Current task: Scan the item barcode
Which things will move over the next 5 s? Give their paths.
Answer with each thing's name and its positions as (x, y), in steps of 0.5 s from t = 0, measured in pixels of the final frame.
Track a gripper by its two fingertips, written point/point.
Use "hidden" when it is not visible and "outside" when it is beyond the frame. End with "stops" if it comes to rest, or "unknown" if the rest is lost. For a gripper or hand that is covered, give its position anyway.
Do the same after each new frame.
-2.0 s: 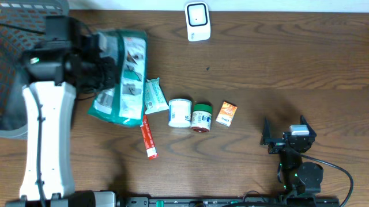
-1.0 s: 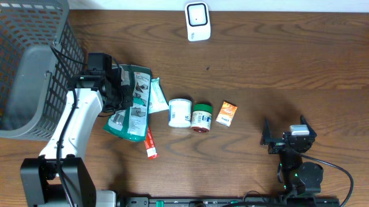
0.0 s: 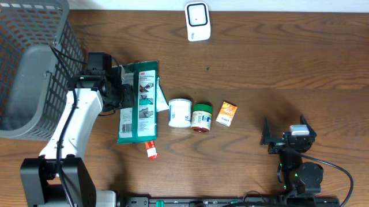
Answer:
robot's left gripper: (118, 103)/(133, 100) (99, 74)/(120, 69) (27, 63)/(48, 47) (23, 66)/(48, 45) stops
robot's right gripper: (266, 118)/(298, 116) (266, 118)/(298, 116) (266, 118)/(298, 116) (266, 118)/(298, 116) (266, 118)/(298, 116) (266, 118)/(298, 116) (266, 118)/(298, 116) (270, 118)/(302, 116) (262, 119)/(292, 116) (258, 116)/(287, 111) (261, 93)/(291, 88)

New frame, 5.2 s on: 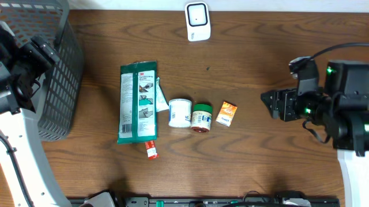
orange tissue pack: (227, 114) (227, 114) (227, 114) (227, 114) (227, 114) (227, 114) (227, 114) (227, 114) (226, 114) (226, 112) (234, 102)
robot's right gripper: (263, 96)/(283, 93) (258, 102)/(270, 102) (235, 104)/(257, 102) (225, 103)/(250, 100) (224, 100)/(248, 96) (220, 106)/(244, 105) (222, 103)/(246, 102) (227, 102)/(244, 102) (225, 113)/(237, 116) (227, 114)/(227, 114) (235, 100)/(235, 100)

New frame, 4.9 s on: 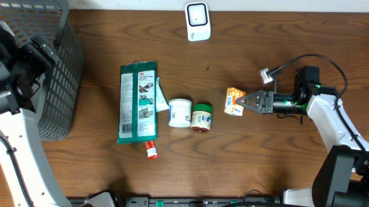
orange tissue pack: (235, 102) (226, 106) (218, 110) (211, 113) (211, 113) (211, 113) (211, 112) (212, 110) (213, 106) (228, 88) (262, 56)
robot's right gripper: (237, 101)/(237, 101) (211, 113)/(211, 113) (212, 114)/(212, 114) (213, 111)/(213, 110) (213, 110)/(213, 110) (213, 110)/(213, 110) (213, 109)/(213, 109) (213, 108)/(213, 108) (215, 104)/(215, 104) (229, 90)/(229, 90) (269, 48)/(269, 48)

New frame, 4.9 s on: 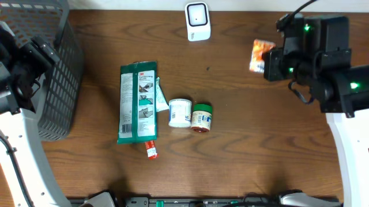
orange tissue pack: (262, 56) hidden hidden hidden (204, 21) (204, 21) (210, 18) (250, 17) (325, 62) (306, 108) (307, 111)
robot's right gripper: (265, 57)/(265, 57) outside (203, 7)/(203, 7) (201, 15)/(201, 15) (203, 16)/(203, 16) (203, 17)/(203, 17) (205, 20)/(206, 20) (268, 11)/(268, 11) (335, 68)/(335, 68) (310, 106)/(310, 106) (307, 101)/(329, 109)

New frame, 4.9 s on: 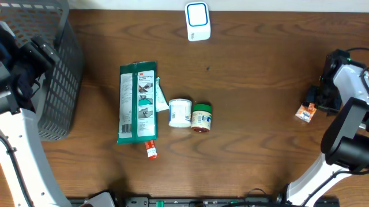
robot's right gripper: (307, 108)/(326, 114) (289, 88)/(307, 99) (225, 95)/(241, 98) (198, 116)/(218, 112) (211, 99)/(232, 97) (219, 89)/(243, 85) (204, 99)/(227, 95) (206, 109)/(221, 107) (201, 108)/(218, 107) (196, 108)/(214, 110) (202, 111)/(218, 114)

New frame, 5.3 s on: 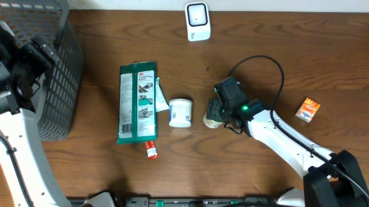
robot's right gripper: (209, 109)/(226, 113) (206, 113)/(231, 116) (203, 107)/(231, 101) (202, 108)/(229, 100) (201, 115)/(226, 108) (201, 118)/(227, 110) (205, 108)/(232, 100) (205, 109)/(232, 102) (205, 117)/(231, 109) (206, 118)/(227, 112) (206, 118)/(228, 112)

